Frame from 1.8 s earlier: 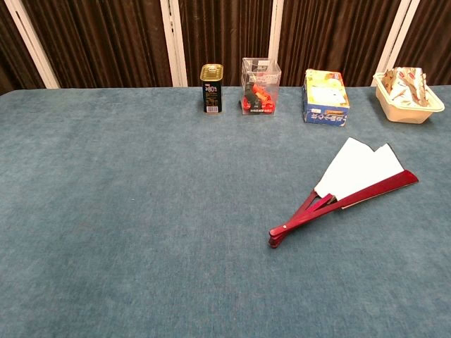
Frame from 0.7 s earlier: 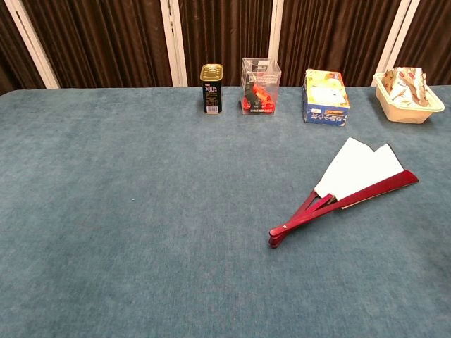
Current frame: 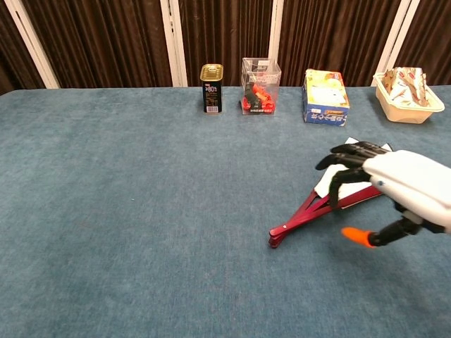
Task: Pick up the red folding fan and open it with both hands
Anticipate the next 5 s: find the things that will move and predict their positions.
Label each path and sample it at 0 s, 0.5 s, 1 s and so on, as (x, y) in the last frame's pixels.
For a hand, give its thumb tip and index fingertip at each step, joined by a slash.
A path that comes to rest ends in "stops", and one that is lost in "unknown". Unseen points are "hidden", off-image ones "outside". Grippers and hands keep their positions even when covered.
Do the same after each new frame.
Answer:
red folding fan: (350, 184) (350, 184) (350, 184) (352, 186) (338, 175) (315, 144) (269, 94) (221, 67) (219, 56) (236, 55) (249, 54)
left hand: outside outside outside outside outside outside outside outside (123, 95)/(139, 61) (176, 92)/(185, 75) (195, 97)/(201, 84)
right hand: (342, 231)/(333, 207) (313, 234)/(305, 211) (314, 221)/(309, 202) (314, 223)/(313, 208) (304, 192)/(304, 182) (284, 124)/(286, 113) (241, 29)/(247, 20) (209, 0)/(215, 0) outside outside outside

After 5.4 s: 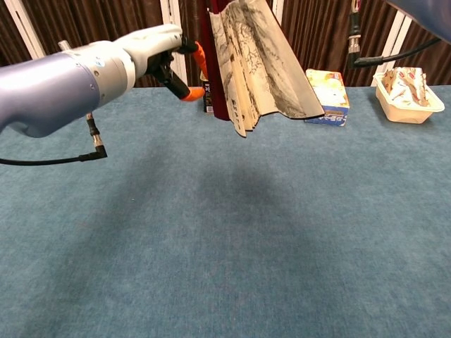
red folding fan: (254, 53) (241, 54) (236, 56) (225, 53) (222, 55) (254, 56) (268, 44) (297, 60) (315, 78) (319, 97) (314, 124)
left hand: (204, 92)/(208, 78) (183, 79)/(191, 66) (176, 82)/(185, 68) (195, 100)/(196, 83) (187, 97)/(185, 80) (152, 78)/(151, 58) (138, 62)/(137, 44) (132, 67)/(131, 48) (132, 73)/(131, 55) (130, 92)/(129, 75) (110, 116)/(113, 97)
right hand: outside outside outside outside outside outside outside (377, 5)/(381, 3) (394, 34)/(397, 20) (405, 66)/(407, 52) (415, 108)/(408, 87)

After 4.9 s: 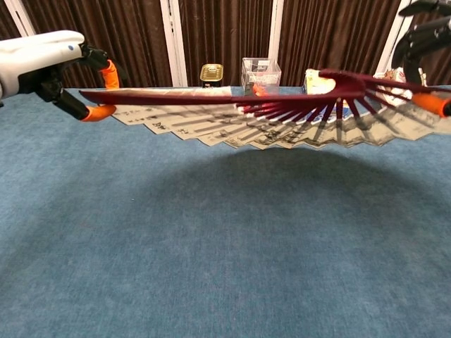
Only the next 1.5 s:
red folding fan: (310, 111) (328, 173) (326, 214) (326, 223)
left hand: (115, 108)/(114, 92) (92, 148)/(109, 117) (48, 157)/(80, 92) outside
right hand: (413, 97)/(414, 84) (424, 150)/(381, 99) (447, 175)/(396, 124) (450, 182)/(435, 117)

